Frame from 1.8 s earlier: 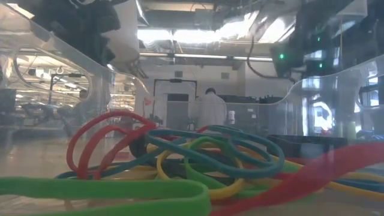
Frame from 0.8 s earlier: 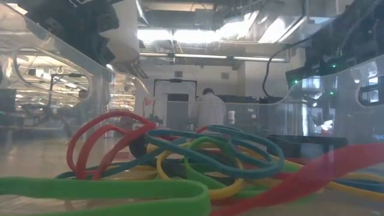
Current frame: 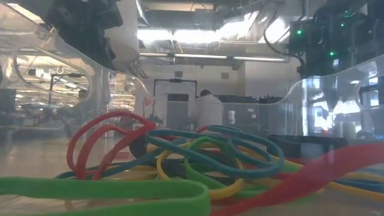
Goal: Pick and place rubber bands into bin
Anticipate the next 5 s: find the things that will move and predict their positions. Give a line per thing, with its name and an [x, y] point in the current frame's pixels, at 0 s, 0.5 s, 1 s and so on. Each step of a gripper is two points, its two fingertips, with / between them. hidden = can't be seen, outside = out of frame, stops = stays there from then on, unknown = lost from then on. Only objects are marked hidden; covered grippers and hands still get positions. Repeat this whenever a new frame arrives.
green rubber band: hidden hidden hidden hidden [276, 67] [291, 111] [306, 155] [321, 161] stops
robot's left gripper: [116, 73]/[116, 73] [113, 72]/[113, 72] [110, 70]/[110, 70] [101, 78]/[101, 78] [101, 72]/[101, 72] [100, 70]/[100, 70] [100, 70]/[100, 70] [100, 70]/[100, 70] [100, 70]/[100, 70] [100, 70]/[100, 70] [113, 58]/[113, 58]
robot's right gripper: [334, 109]/[334, 109] [357, 149]/[368, 147] [355, 150]/[357, 150] [310, 94]/[310, 94] [245, 20]/[245, 20] [324, 19]/[324, 19] [377, 69]/[381, 74] [361, 31]/[378, 54] [281, 49]/[282, 50] [255, 63]/[255, 63] [264, 39]/[264, 39]

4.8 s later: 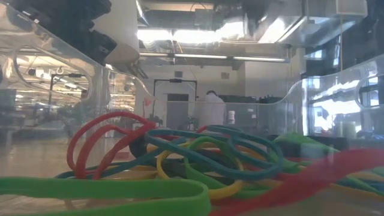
wide black rubber band: hidden hidden hidden hidden hidden [283, 118] [271, 73] hidden [176, 58] [195, 81] [219, 110]
robot's left gripper: [103, 67]/[103, 67] [125, 53]/[125, 53] [127, 56]/[127, 56] [129, 58]/[129, 58] [130, 59]/[130, 59] [125, 64]/[125, 64] [124, 64]/[124, 64] [121, 66]/[120, 66] [117, 70]/[117, 70] [113, 72]/[113, 72] [113, 72]/[113, 72]
robot's right gripper: [252, 32]/[252, 32] [273, 67]/[273, 67] [308, 99]/[309, 100] [288, 117]/[304, 120] [293, 143]/[313, 145] [297, 140]/[298, 140] [269, 84]/[269, 84] [232, 6]/[232, 7] [166, 26]/[167, 28] [166, 69]/[176, 80] [189, 47]/[212, 87]

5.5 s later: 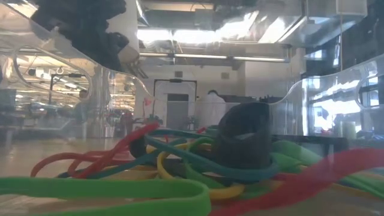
red rubber band: hidden hidden hidden hidden hidden [179, 115] [176, 103] [172, 84] [168, 90] [142, 138] [139, 145]
robot's left gripper: [121, 73]/[121, 73] [174, 88]/[174, 88] [192, 111]/[190, 111] [177, 137]/[175, 138] [168, 159]/[166, 160] [176, 132]/[176, 132] [218, 45]/[218, 45] outside [190, 50]/[190, 49] [171, 71]/[171, 59] [209, 53]/[209, 53]
robot's right gripper: outside/[249, 4] [333, 22]/[332, 22] [382, 54]/[381, 54] outside [377, 82]/[376, 82] [378, 79]/[377, 79] outside outside outside outside outside

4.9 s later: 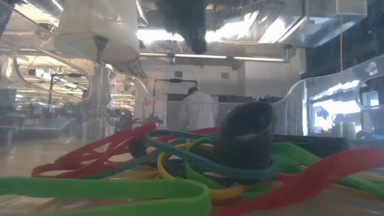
teal rubber band: hidden hidden hidden hidden hidden hidden hidden hidden [300, 112] [287, 68] hidden
robot's left gripper: [203, 52]/[203, 48] [210, 82]/[210, 82] [162, 91]/[162, 91] [147, 99]/[147, 99] [150, 98]/[150, 98] [150, 98]/[150, 98] [150, 98]/[150, 98] [150, 97]/[150, 97] [144, 94]/[144, 94] [137, 93]/[137, 93] [133, 98]/[132, 98]
robot's right gripper: outside [345, 39]/[344, 40] [284, 40]/[286, 47] [250, 67]/[258, 71] [254, 100]/[263, 101] [277, 126]/[287, 125] [289, 142]/[296, 141] [294, 139]/[294, 139] [291, 93]/[291, 93] [286, 61]/[286, 61] [254, 20]/[254, 20]

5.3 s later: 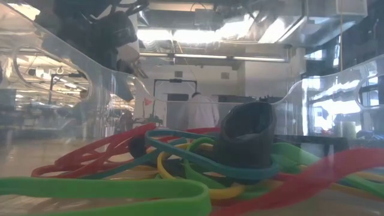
wide black rubber band: [245, 139] [248, 140] [251, 141] stops
teal rubber band: hidden hidden hidden [264, 109] [263, 116] [262, 122] stops
robot's left gripper: [132, 99]/[132, 99] [134, 99]/[134, 99] [133, 100]/[133, 100] [132, 101]/[132, 101] [133, 101]/[132, 101] [139, 99]/[139, 99] [172, 85]/[172, 85] [205, 95]/[205, 95] [197, 116]/[203, 114] [192, 126]/[199, 125] [188, 144]/[195, 144]
robot's right gripper: outside [210, 32]/[210, 32] [254, 93]/[258, 99] [217, 26]/[229, 55] [216, 42]/[216, 44] [248, 60]/[247, 61] [303, 76]/[302, 76] [331, 103]/[331, 104] [332, 107]/[332, 108] [309, 105]/[309, 105] [305, 105]/[305, 105]

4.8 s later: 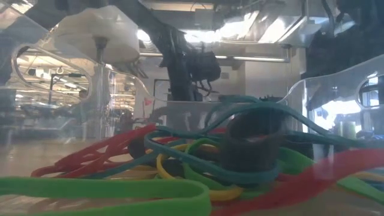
green rubber band: hidden hidden [233, 90] [219, 33] [185, 62] [146, 114] [138, 129] stops
robot's left gripper: [187, 140]/[194, 140] [196, 142]/[197, 142] [224, 96]/[225, 96] [234, 23]/[234, 23] [189, 31]/[189, 31] [161, 98]/[164, 91] [160, 88]/[152, 81] [187, 65]/[187, 65] [172, 80]/[172, 80] [162, 82]/[162, 82] [162, 83]/[162, 83]
robot's right gripper: [306, 106]/[306, 106] [310, 108]/[310, 108] [336, 117]/[335, 117] [336, 116]/[336, 116] [326, 106]/[326, 106] [318, 96]/[318, 96] [315, 91]/[315, 92] [304, 73]/[304, 75] [270, 69]/[270, 70] [269, 90]/[279, 91] [304, 132]/[320, 131]

